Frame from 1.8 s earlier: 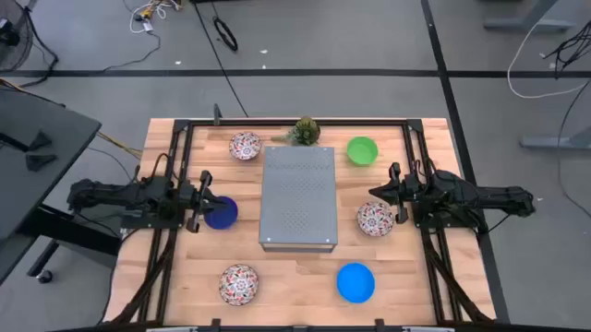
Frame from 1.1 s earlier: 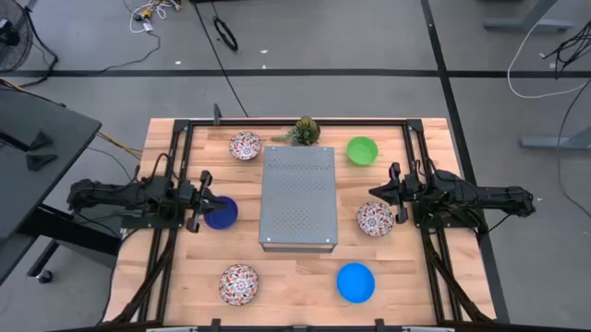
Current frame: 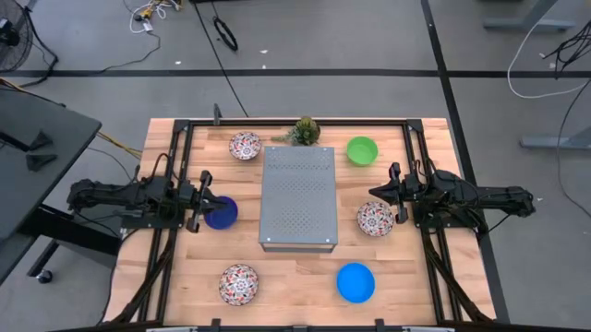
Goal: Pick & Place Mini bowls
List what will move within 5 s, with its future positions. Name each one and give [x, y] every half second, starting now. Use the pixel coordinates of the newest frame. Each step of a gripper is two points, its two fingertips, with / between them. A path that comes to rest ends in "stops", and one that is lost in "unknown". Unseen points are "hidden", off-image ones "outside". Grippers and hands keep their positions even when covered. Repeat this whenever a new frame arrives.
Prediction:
robot's right gripper: [370, 192]/[370, 192] [370, 192]/[370, 192] [370, 192]/[370, 192] [370, 192]/[370, 192] [370, 192]/[370, 192] [375, 187]/[375, 186] [416, 159]/[416, 159] [459, 133]/[459, 133] [464, 107]/[464, 107] [446, 87]/[446, 87] [431, 70]/[431, 70]

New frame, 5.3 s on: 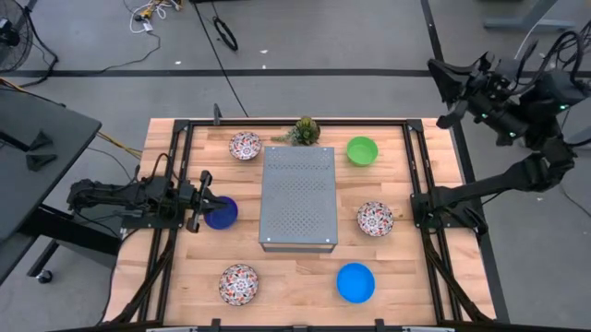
robot's right gripper: [426, 63]/[426, 63] [416, 70]/[416, 70] [394, 83]/[394, 83] [390, 85]/[390, 85] [389, 89]/[389, 89] [373, 114]/[373, 114] [371, 136]/[371, 136] [365, 147]/[365, 147] [361, 157]/[361, 155] [358, 161]/[358, 154] [361, 169]/[361, 160]

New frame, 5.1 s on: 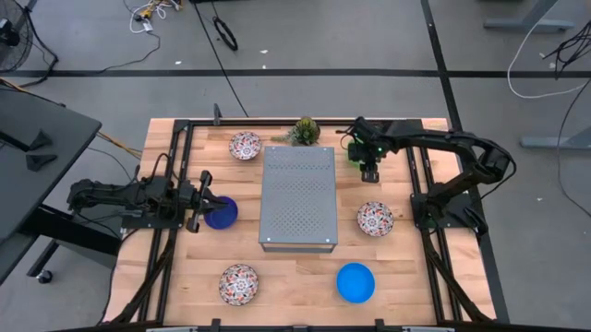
green plastic bowl: [362, 150] [362, 150] [362, 150] [363, 150] [364, 149] [371, 143] [369, 130] [360, 121] [350, 134] [335, 160] [316, 179]
robot's right gripper: [360, 169]/[360, 160] [361, 168]/[361, 159] [361, 165]/[361, 160] [361, 163]/[361, 163] [362, 162]/[362, 162] [370, 157]/[370, 157] [368, 144]/[368, 144] [362, 139]/[362, 139] [356, 152]/[356, 152] [346, 177]/[346, 177] [329, 198]/[329, 198]

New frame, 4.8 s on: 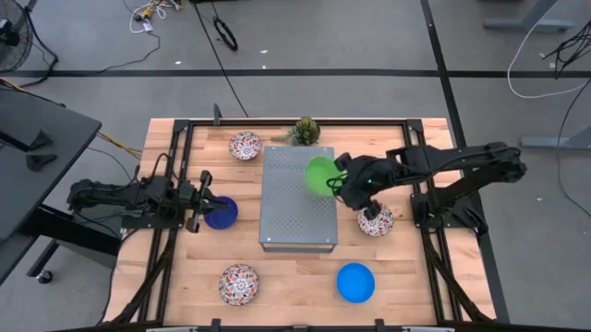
green plastic bowl: [323, 176] [305, 184] [301, 199] [303, 209] stops
robot's right gripper: [336, 193]/[336, 193] [319, 202]/[319, 202] [319, 214]/[319, 214] [322, 223]/[322, 223] [323, 225]/[323, 225] [323, 225]/[322, 225] [322, 222]/[319, 221] [324, 221]/[319, 217] [334, 212]/[330, 207] [348, 204]/[345, 199] [368, 197]/[367, 191]

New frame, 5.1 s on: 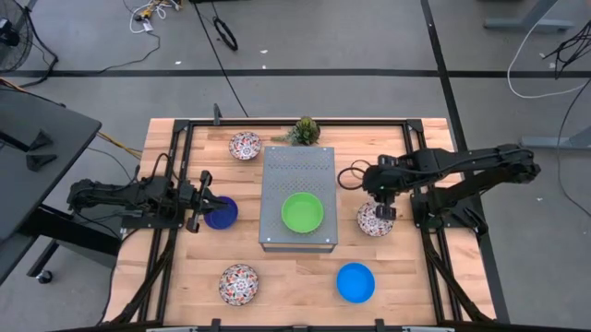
robot's right gripper: [371, 196]/[372, 190] [383, 203]/[384, 198] [384, 199]/[385, 194] [386, 204]/[389, 201] [379, 205]/[384, 199] [379, 207]/[384, 201] [380, 209]/[385, 203] [381, 207]/[383, 204] stops

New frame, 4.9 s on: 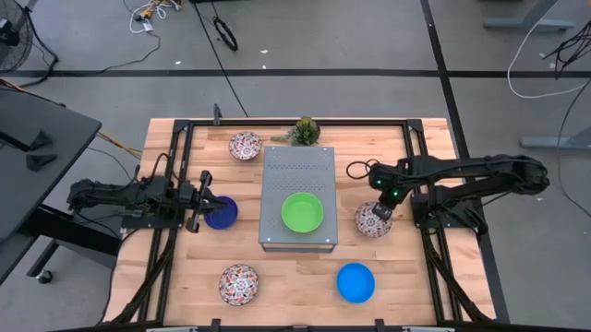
floral patterned bowl: [373, 219] [370, 218] [370, 219] [366, 214] [361, 204] [349, 188] [331, 170] [321, 165] [311, 159] [303, 155] [303, 157]
robot's right gripper: [381, 206]/[381, 206] [379, 203]/[379, 203] [380, 205]/[380, 205] [374, 197]/[374, 197] [372, 190]/[372, 190] [361, 172]/[361, 172] [343, 157]/[343, 157] [331, 152]/[331, 152] [324, 148]/[324, 148] [319, 149]/[319, 149] [320, 153]/[320, 153]

